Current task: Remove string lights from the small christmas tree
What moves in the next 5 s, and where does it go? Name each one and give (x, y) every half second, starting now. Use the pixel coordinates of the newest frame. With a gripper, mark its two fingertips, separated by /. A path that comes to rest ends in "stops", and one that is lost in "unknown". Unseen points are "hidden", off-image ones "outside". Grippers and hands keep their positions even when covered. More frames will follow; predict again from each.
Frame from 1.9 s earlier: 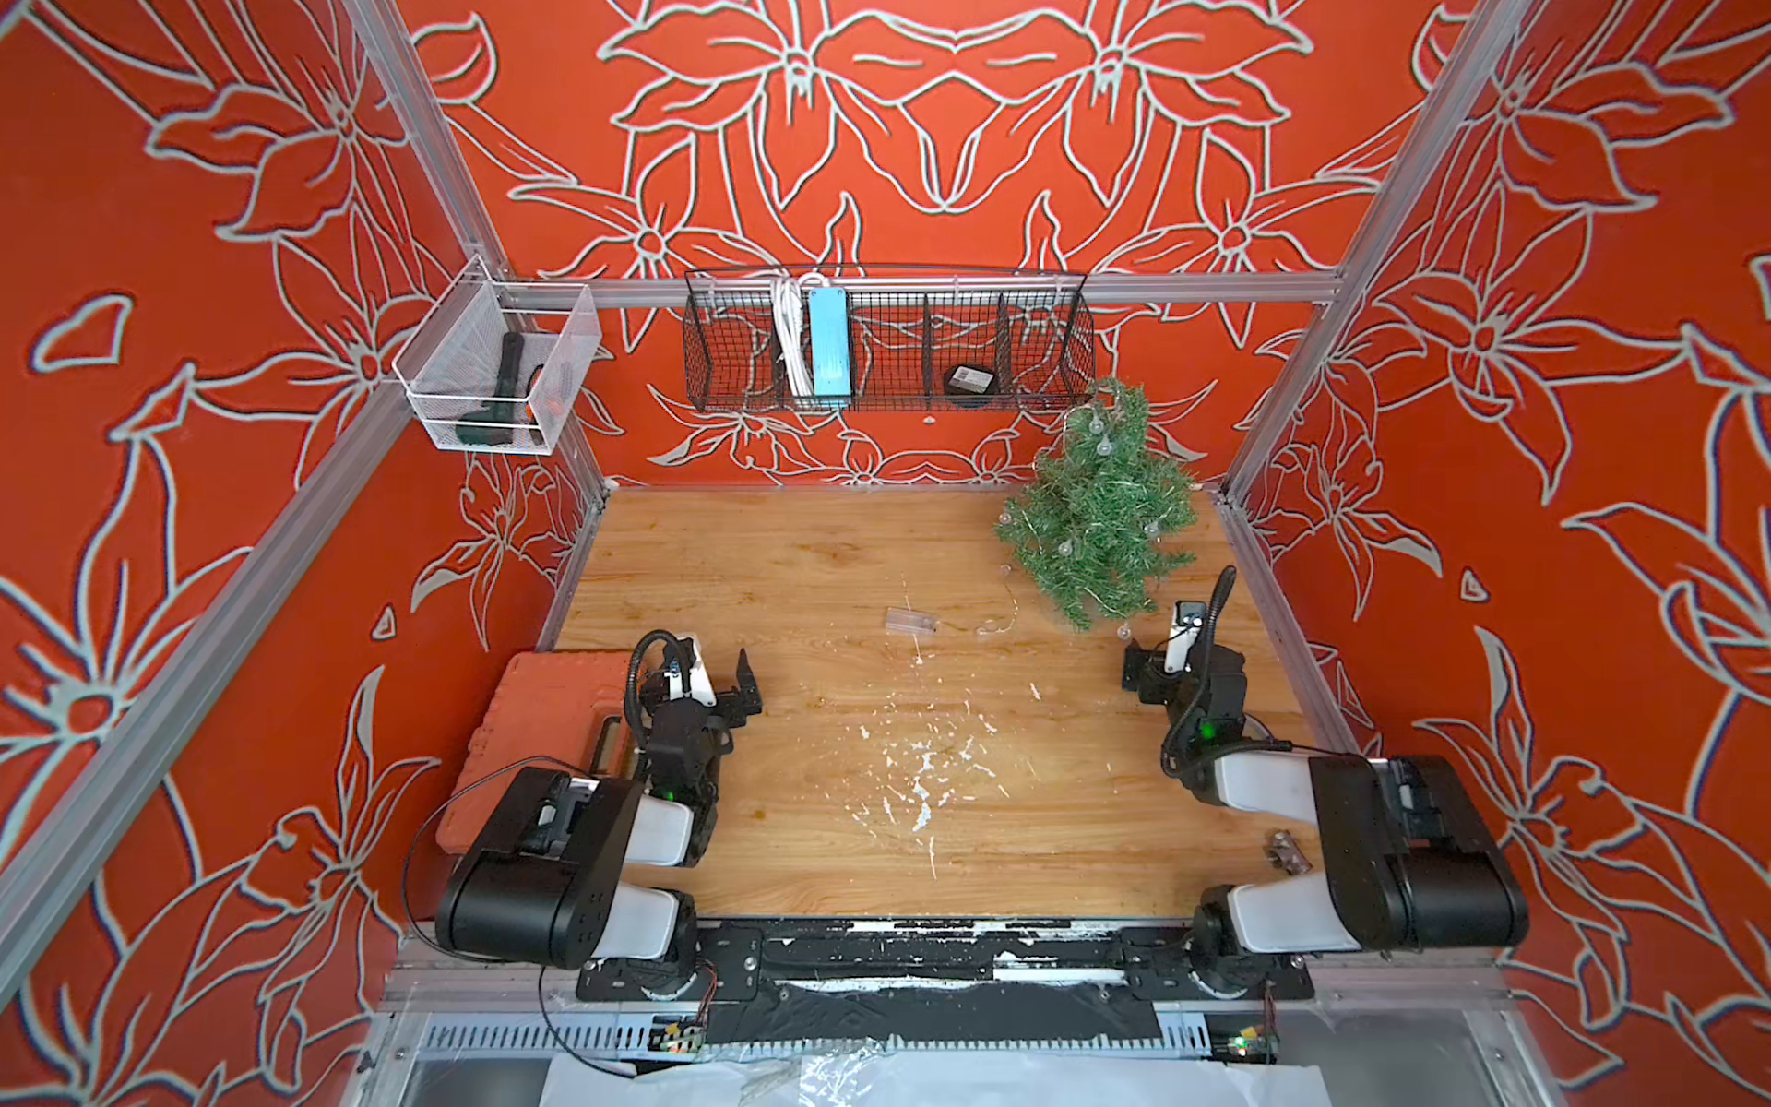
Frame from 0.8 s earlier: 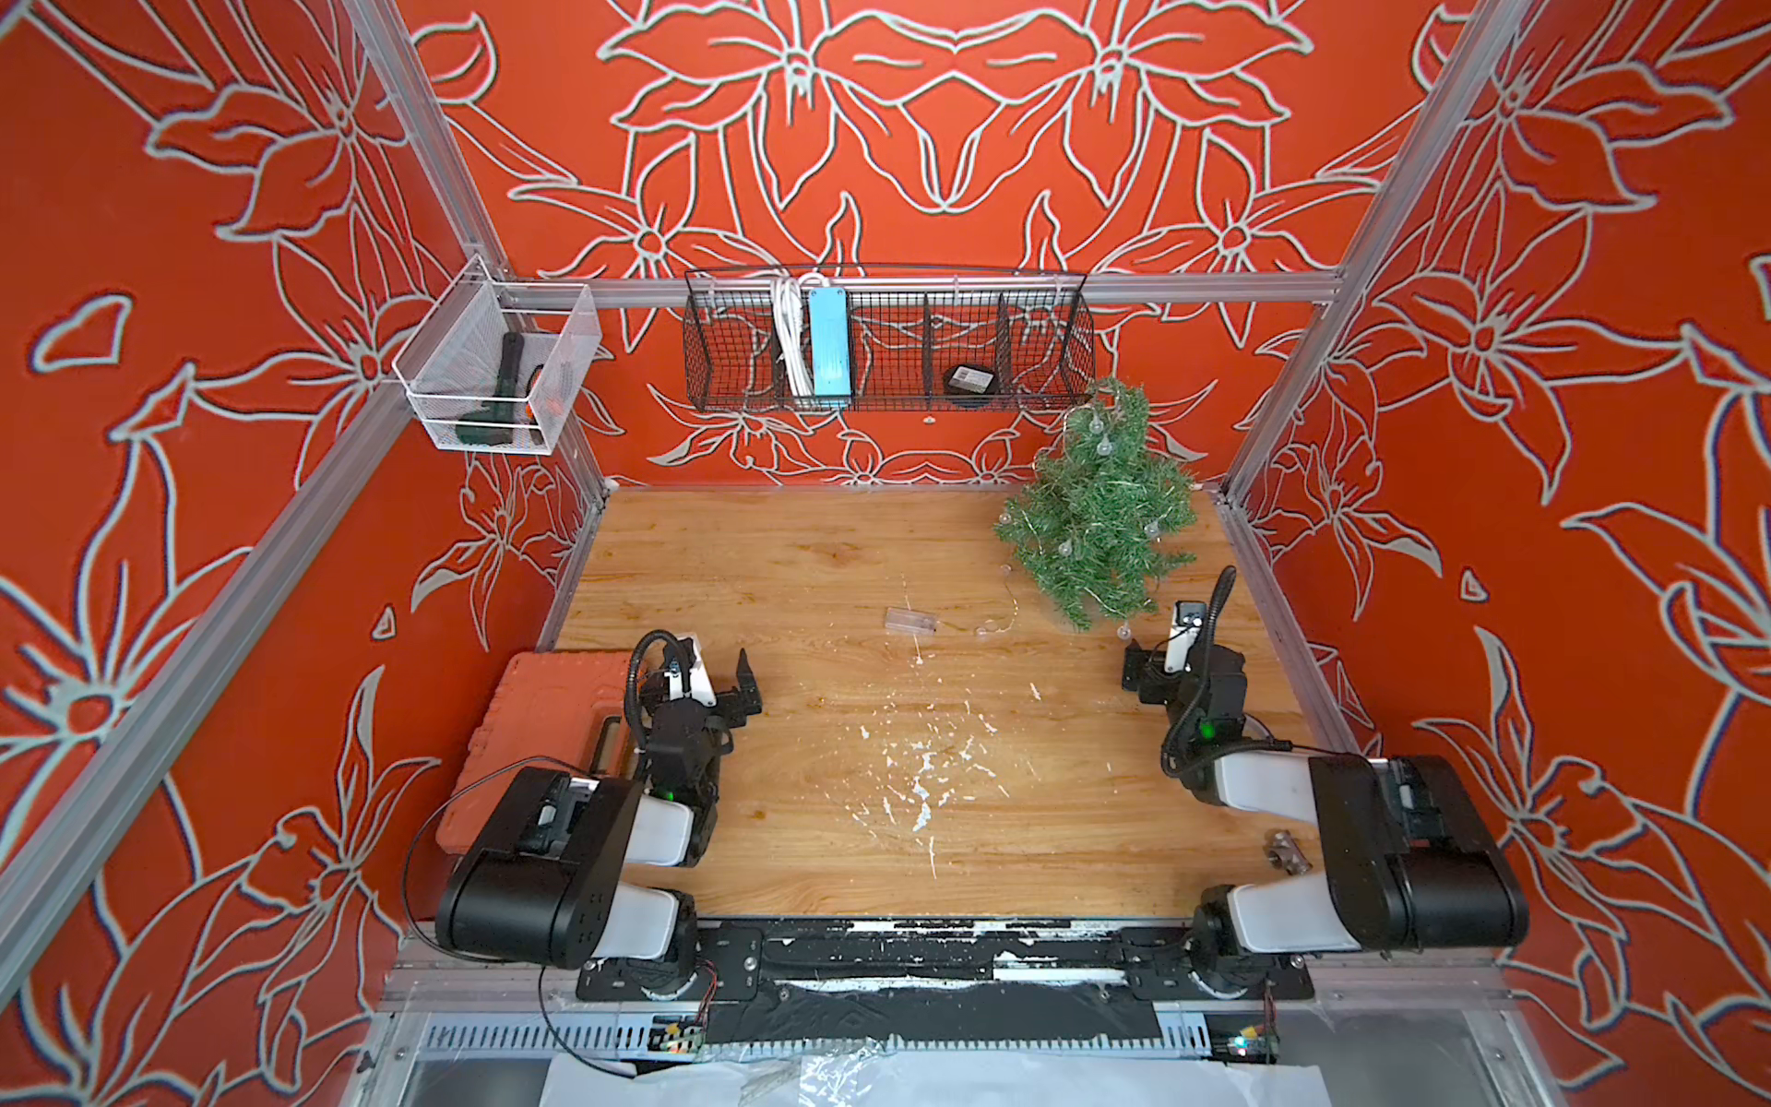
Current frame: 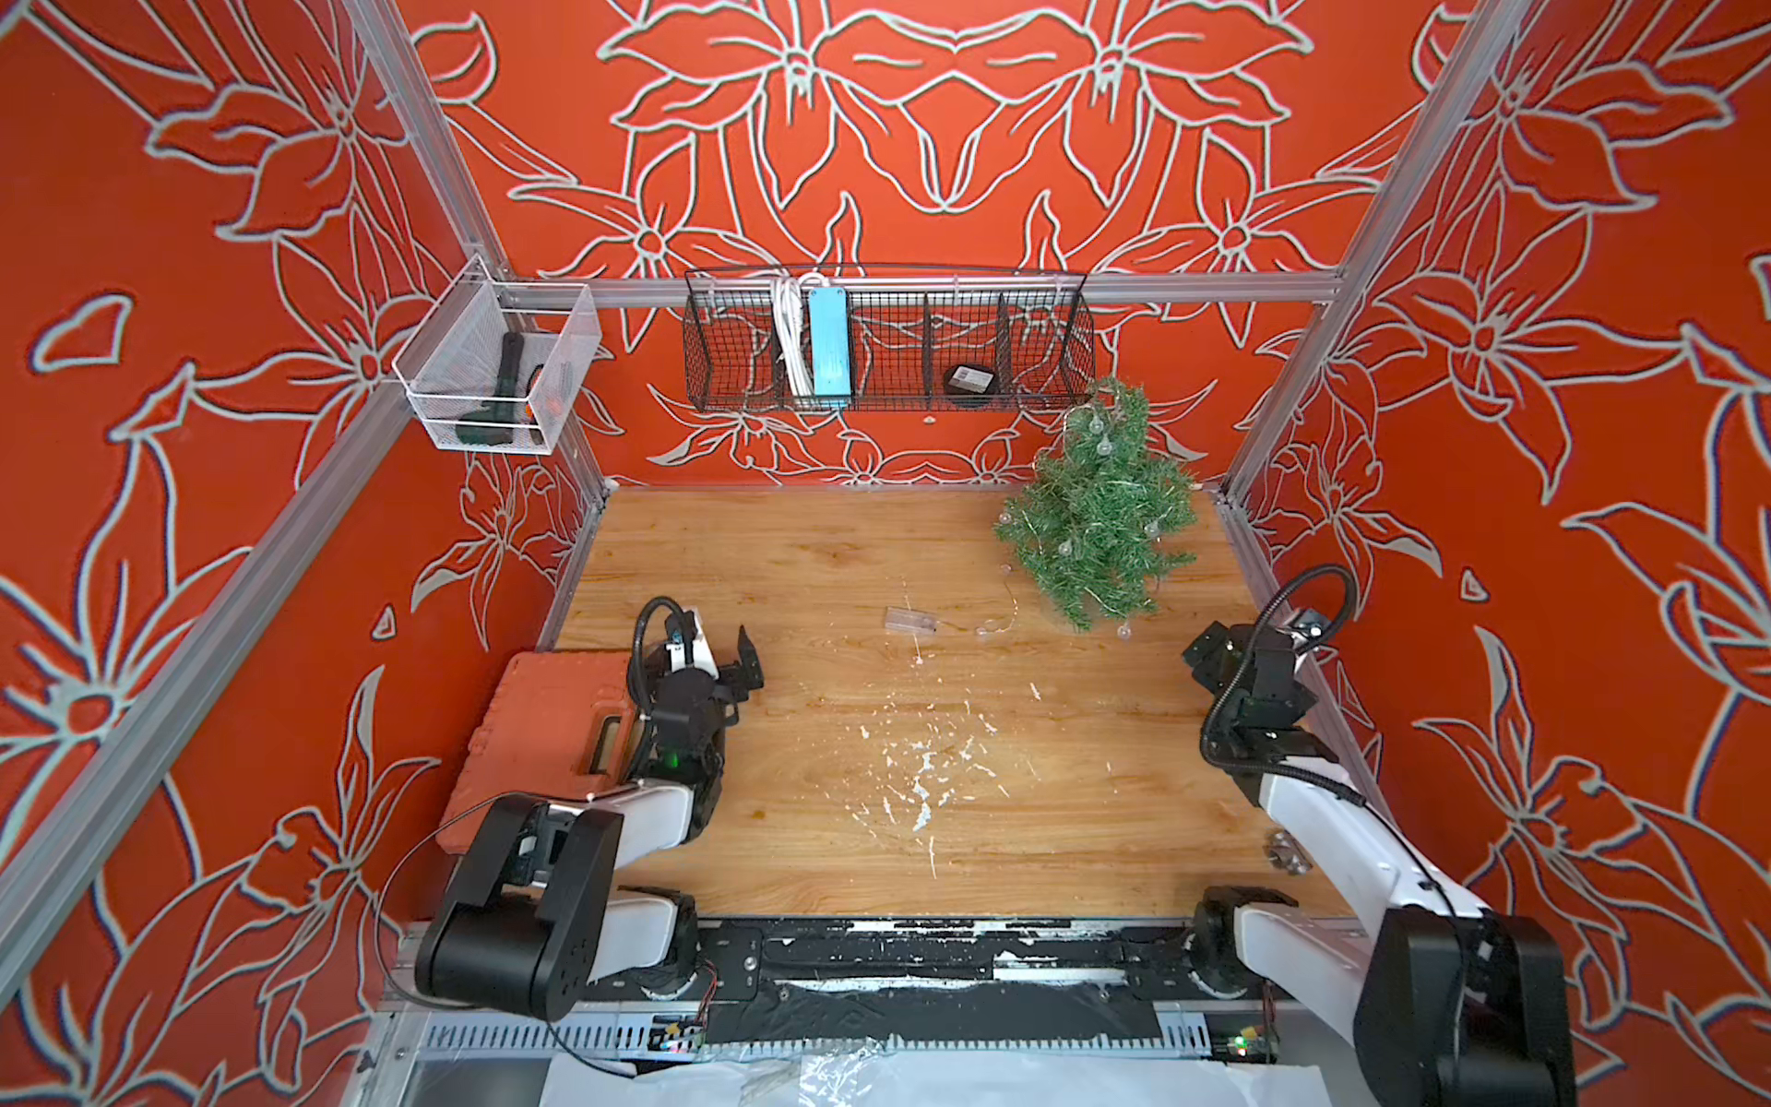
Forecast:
small green christmas tree: (1099, 512) (1099, 512) (1099, 512) (1099, 512) (1096, 512) (1085, 515) (1021, 529) (961, 550) (903, 572) (888, 578) (888, 578)
string lights with clear bulbs: (1090, 529) (1090, 529) (1090, 529) (1090, 529) (1088, 529) (1076, 531) (1015, 542) (958, 555) (903, 569) (888, 573) (888, 573)
robot's left gripper: (672, 641)/(741, 629) (683, 592)/(740, 560) (682, 634)/(717, 589) (714, 612)/(744, 576) (727, 617)/(760, 585) (732, 617)/(765, 587) (732, 611)/(765, 582) (731, 609)/(764, 580) (730, 612)/(763, 582) (744, 606)/(778, 581) (762, 630)/(793, 607)
robot's right gripper: (1219, 632)/(1280, 679) (1184, 604)/(1227, 647) (1186, 610)/(1206, 652) (1159, 575)/(1161, 595) (1103, 540)/(1103, 559) (1082, 556)/(1083, 573) (1024, 571)/(1026, 586) (977, 588)/(980, 604) (905, 608)/(911, 627) (974, 596)/(986, 624) (1017, 595)/(1035, 617)

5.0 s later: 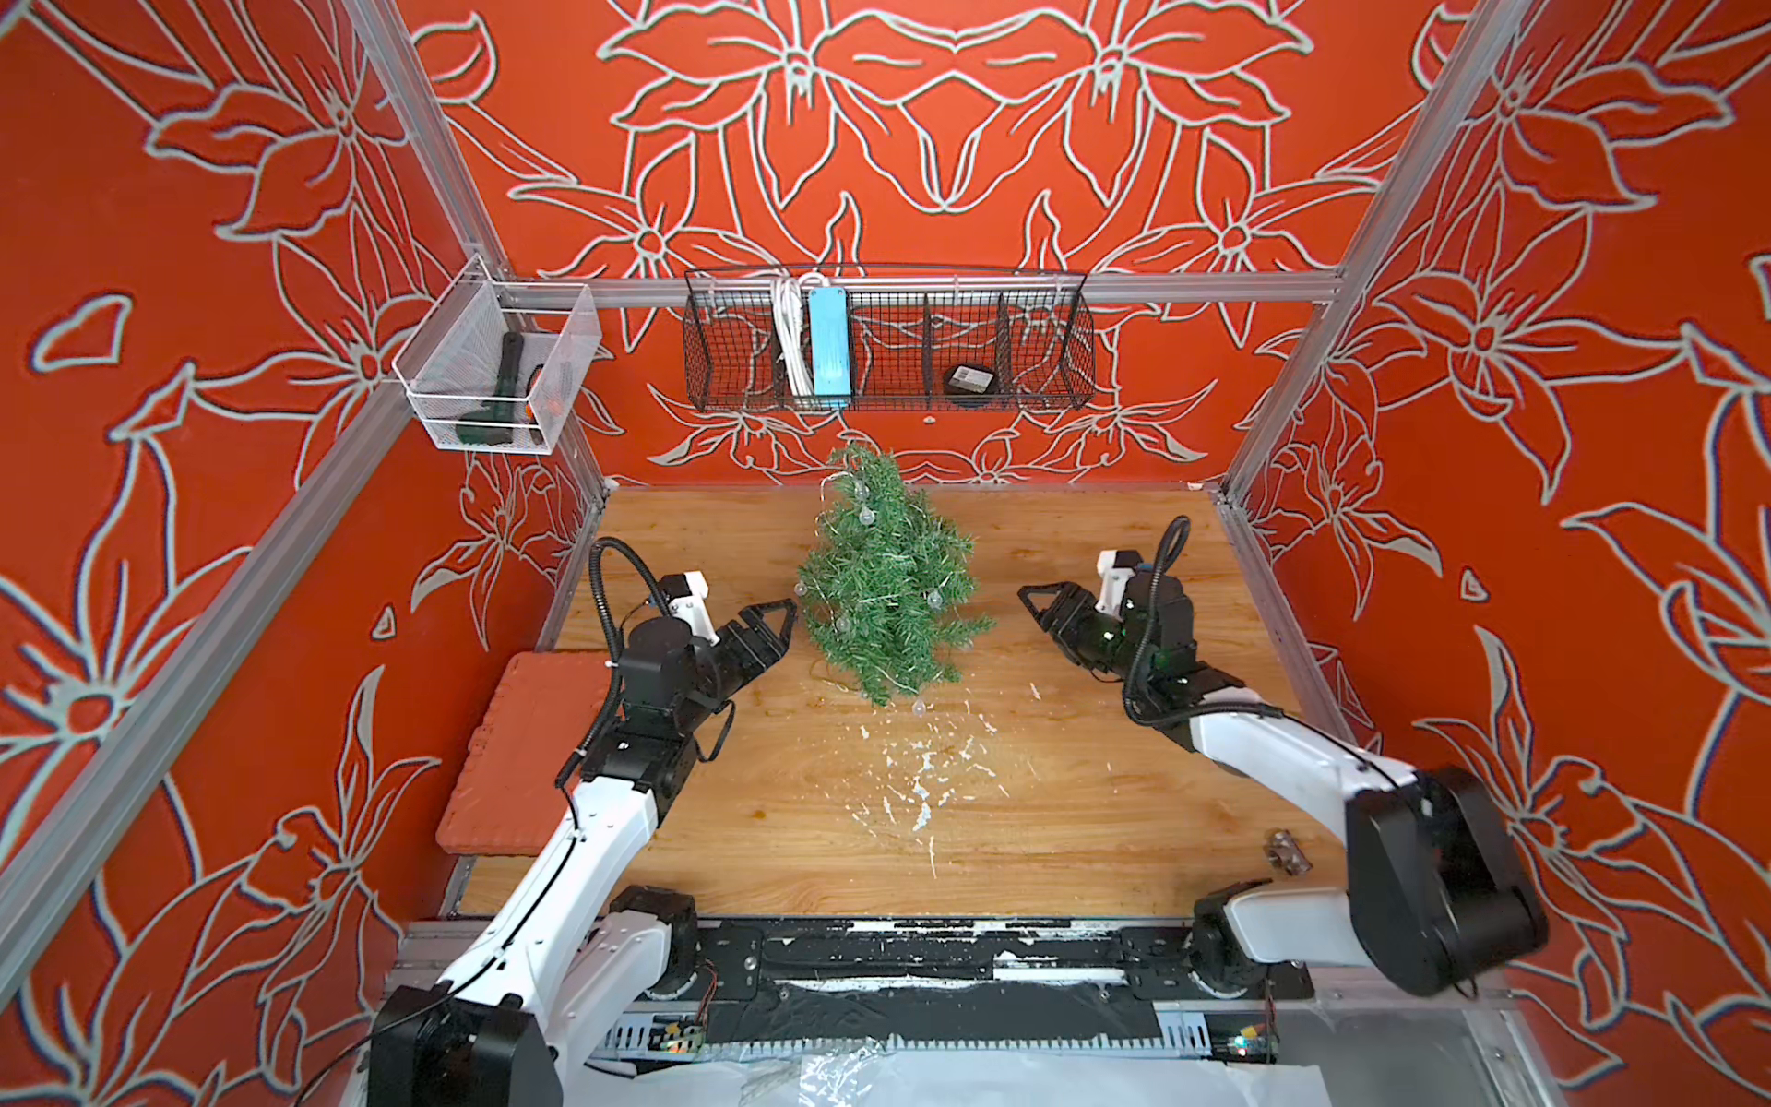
string lights with clear bulbs: (888, 573) (888, 573) (888, 573) (888, 573) (887, 568) (878, 562) (872, 568) (889, 575) (905, 570) (918, 563) (928, 553)
robot's left gripper: (762, 628)/(793, 605) (793, 508)/(819, 501) (854, 479)/(878, 479) (862, 488)/(878, 488) (874, 473)/(876, 473) (802, 394)/(804, 393) (767, 465)/(769, 464) (893, 495)/(894, 495) (938, 460)/(939, 460) (980, 455)/(981, 455) (1007, 434)/(1008, 434)
robot's right gripper: (1021, 592)/(1039, 614) (1031, 578)/(1057, 586) (1030, 592)/(1059, 594) (1032, 592)/(1061, 594) (1033, 591)/(1062, 594) (1031, 595)/(1061, 598) (1021, 589)/(1049, 587) (946, 609)/(977, 575) (911, 609)/(943, 556) (901, 584)/(934, 531) (933, 540)/(935, 538)

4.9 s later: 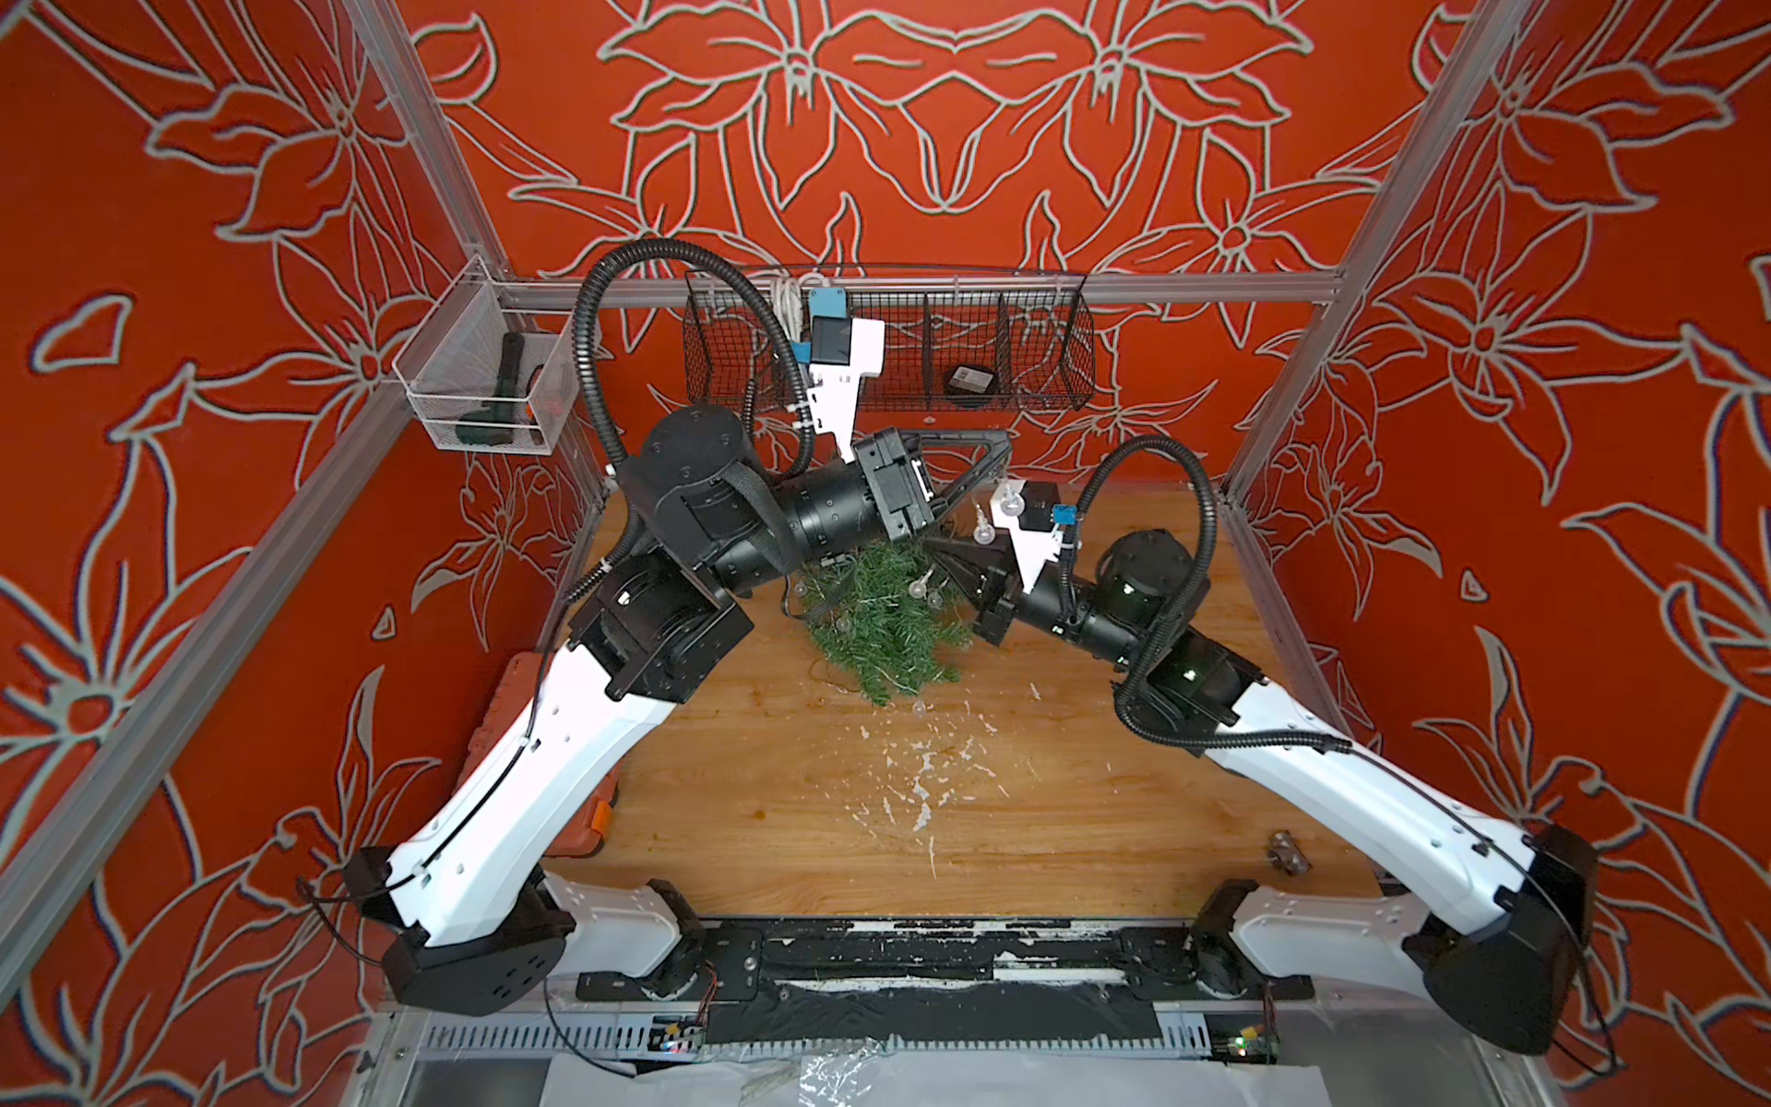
string lights with clear bulbs: (927, 556) (930, 540) (916, 515) (894, 493) (896, 495) (892, 496) (883, 498) (844, 511) (795, 530) (763, 555) (737, 575)
robot's left gripper: (1006, 440)/(1007, 440) (973, 427)/(999, 422) (777, 359)/(822, 347) (827, 396)/(867, 390) (869, 397)/(917, 402) (873, 416)/(909, 419) (858, 403)/(860, 403) (759, 366)/(761, 365) (645, 358)/(647, 357) (613, 339)/(615, 338) (635, 362)/(637, 362)
robot's right gripper: (923, 546)/(924, 544) (996, 445)/(997, 444) (940, 358)/(941, 357) (899, 306)/(900, 305) (898, 315)/(898, 315) (881, 336)/(881, 336) (880, 344)/(881, 344) (880, 341)/(896, 336) (913, 345)/(935, 341) (905, 461)/(930, 435) (816, 629)/(842, 567)

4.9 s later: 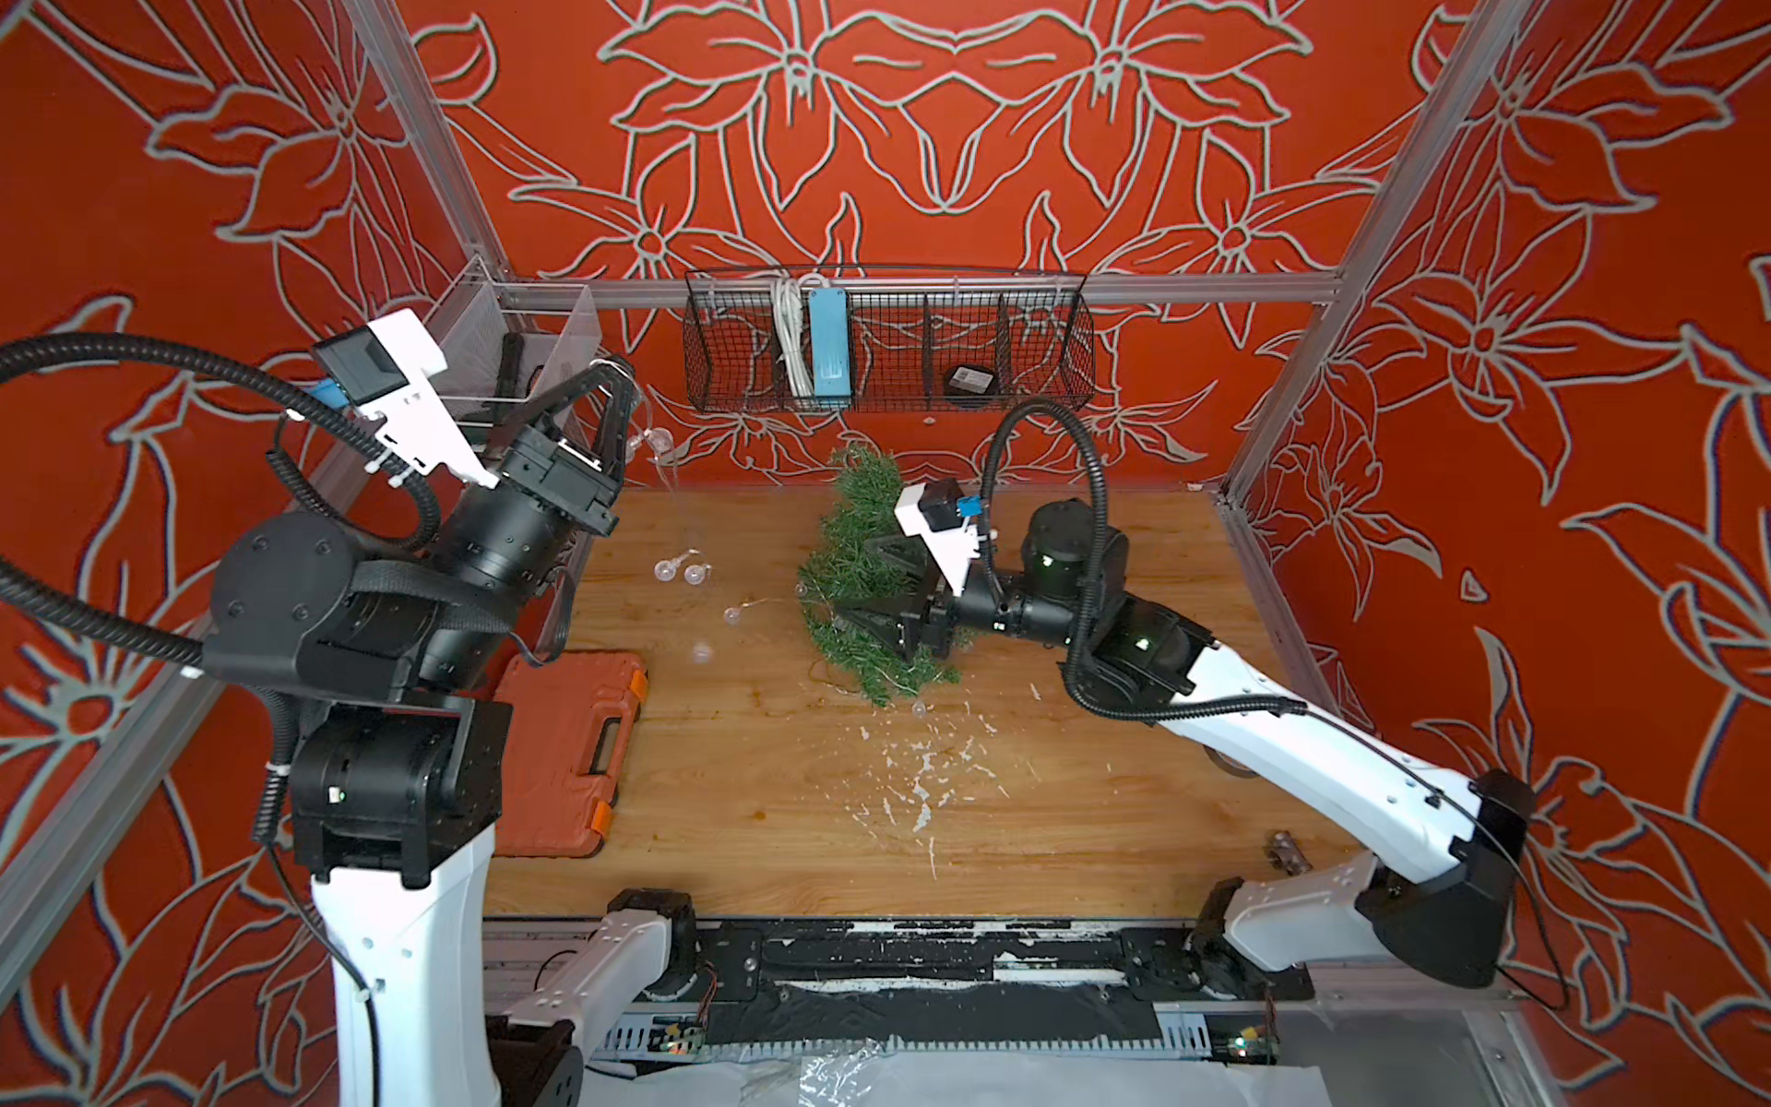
string lights with clear bulbs: (736, 570) (742, 595) (755, 599) (770, 602) (820, 606) (958, 600) (1014, 530) (1009, 470) (964, 427) (904, 446) (854, 461)
robot's left gripper: (630, 359)/(632, 358) (649, 383)/(650, 384) (660, 385)/(661, 385) (670, 375)/(670, 376) (750, 401)/(750, 401) (1043, 481)/(1045, 481) (1062, 341)/(1064, 341) (1012, 276)/(1014, 275) (901, 231)/(902, 230) (793, 298)/(794, 297) (816, 406)/(827, 401)
robot's right gripper: (835, 607)/(861, 550) (790, 662)/(812, 589) (772, 689)/(783, 629) (803, 685)/(803, 683) (875, 640)/(876, 637) (985, 554)/(986, 553) (1067, 476)/(1069, 475) (1108, 340)/(1110, 339) (1046, 274)/(1048, 273) (916, 325)/(917, 324) (862, 364)/(863, 364)

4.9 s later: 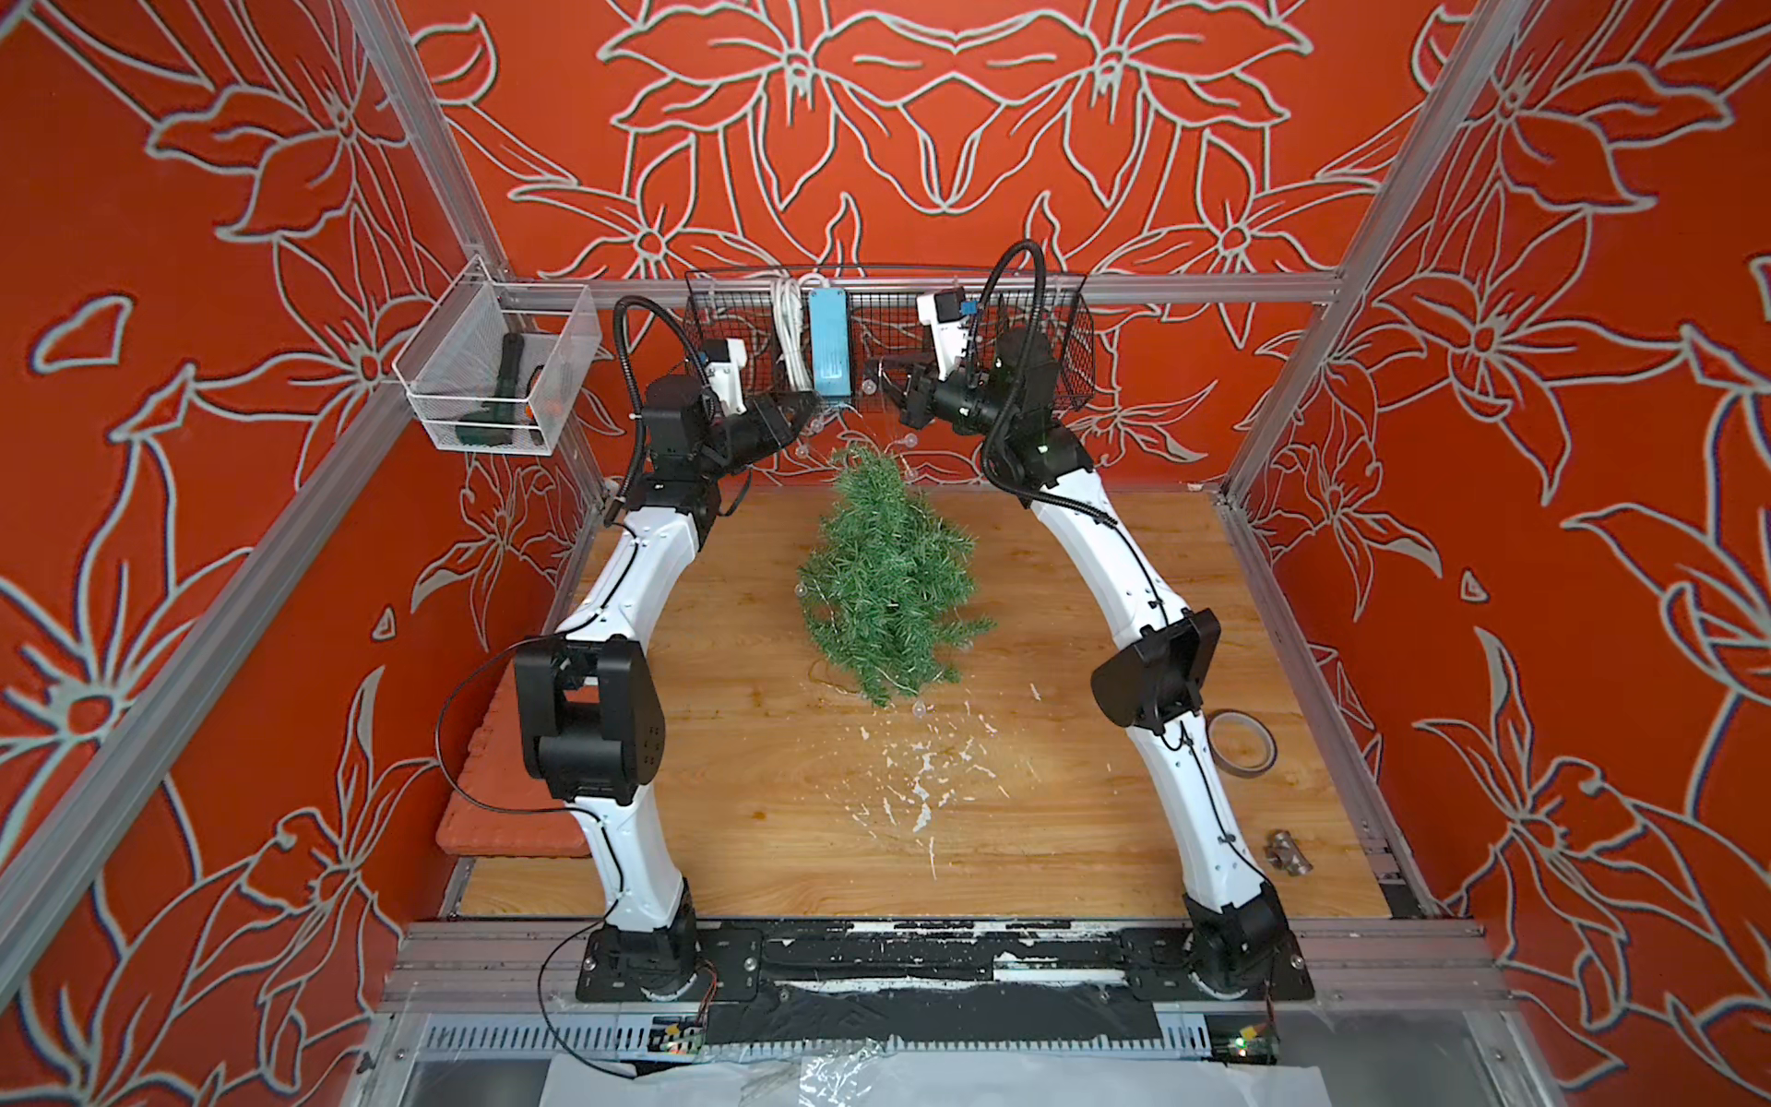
string lights with clear bulbs: (852, 459) (861, 468) (861, 470) (858, 471) (838, 480) (782, 504) (742, 541) (676, 546) (650, 572) stops
robot's left gripper: (808, 399)/(817, 394) (855, 420)/(874, 418) (862, 413)/(884, 413) (882, 415)/(883, 415) (841, 409)/(842, 409) (736, 384)/(738, 383) (670, 397)/(671, 396) (568, 344)/(570, 343) (487, 269)/(489, 268) (521, 259)/(524, 258) (528, 264)/(530, 264)
robot's right gripper: (865, 363)/(866, 362) (855, 370)/(855, 369) (846, 375)/(847, 374) (838, 381)/(839, 381) (838, 391)/(848, 385) (880, 367)/(899, 360) (956, 397)/(980, 389) (920, 546)/(944, 510) (807, 637)/(838, 590) (759, 611)/(796, 561) (733, 561)/(741, 551)

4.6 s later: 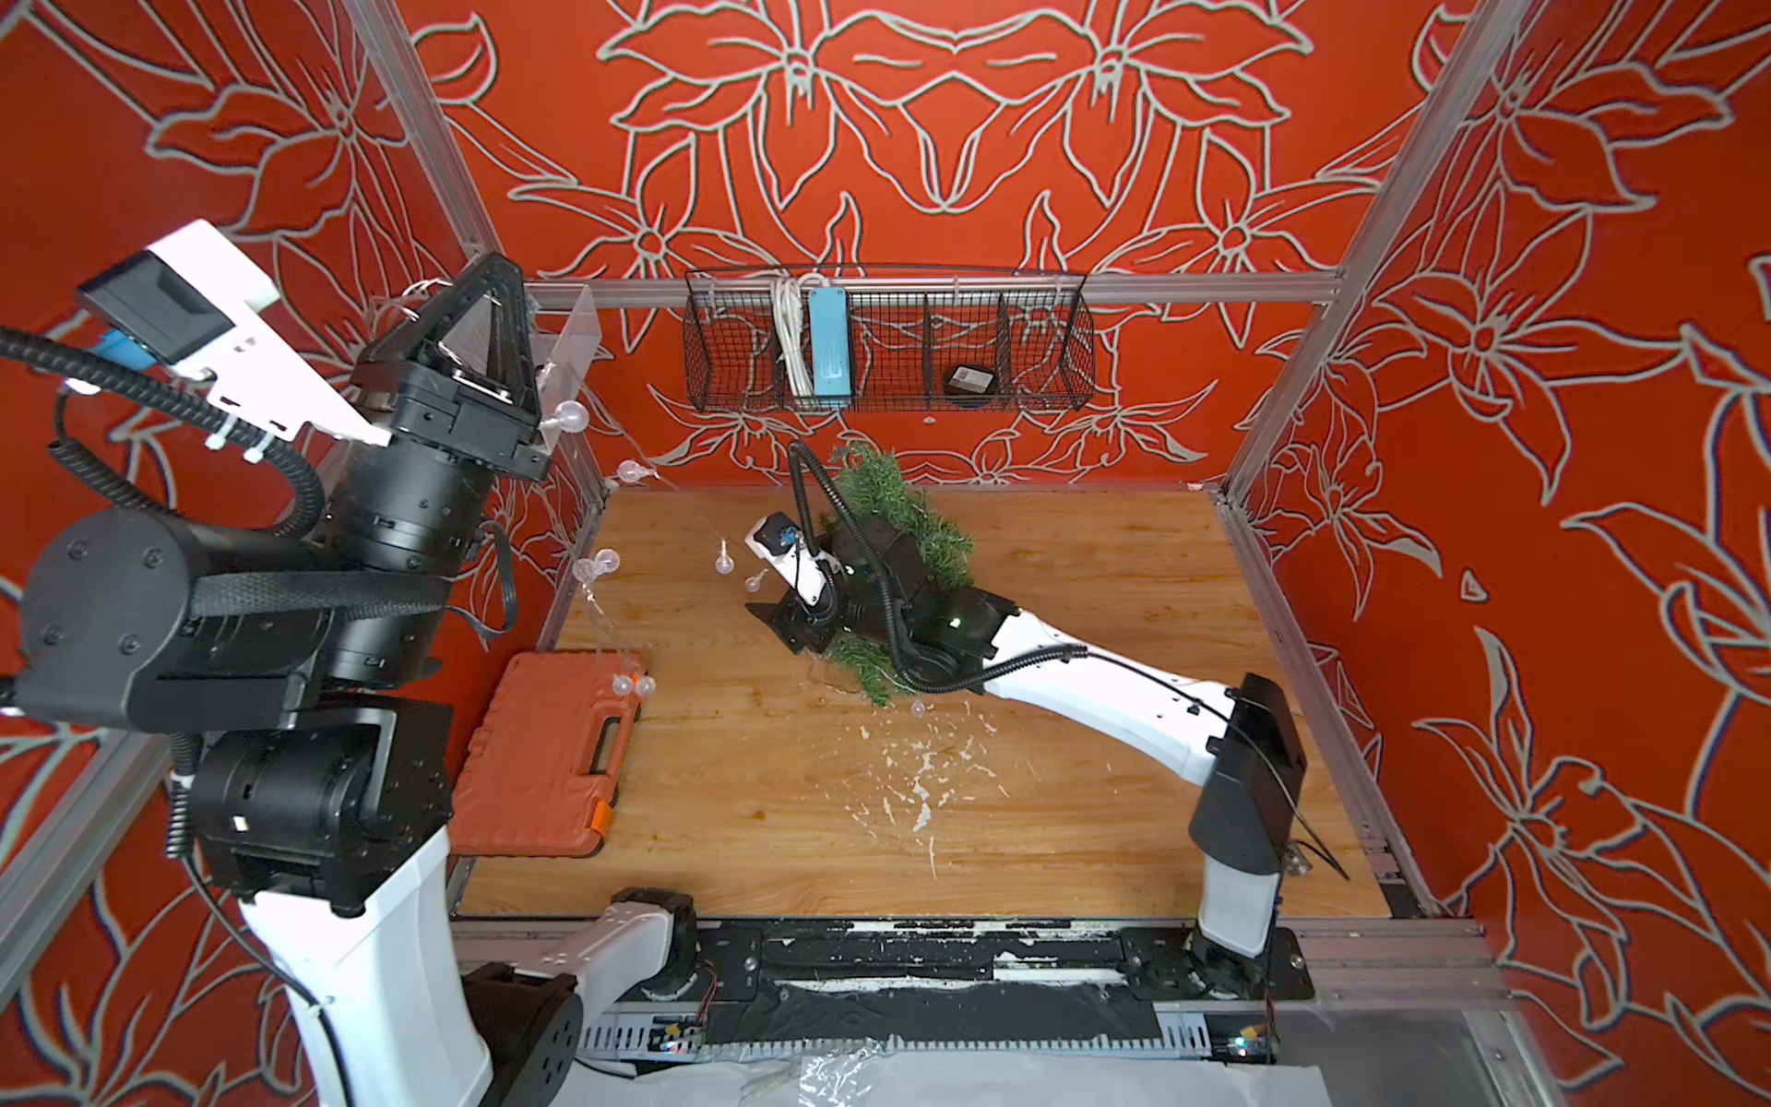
string lights with clear bulbs: (636, 559) (647, 564) (658, 570) (694, 596) (757, 658) (776, 725) (777, 733) (771, 713) (770, 695) (758, 690) (749, 687)
robot's left gripper: (519, 258)/(522, 258) (527, 265)/(529, 265) (542, 289)/(545, 288) (550, 324)/(553, 324) (652, 415)/(654, 415) (726, 594)/(728, 593) (704, 644)/(737, 621) (705, 631)/(741, 611) (732, 633)/(774, 629) (715, 626)/(764, 619) (720, 620)/(766, 613)
robot's right gripper: (750, 604)/(787, 556) (733, 552)/(734, 550) (699, 519)/(701, 517) (745, 642)/(745, 640) (829, 654)/(830, 651) (777, 729)/(777, 727) (775, 697)/(776, 695) (795, 606)/(797, 605) (753, 557)/(754, 557) (704, 588)/(706, 587) (691, 573)/(692, 572)

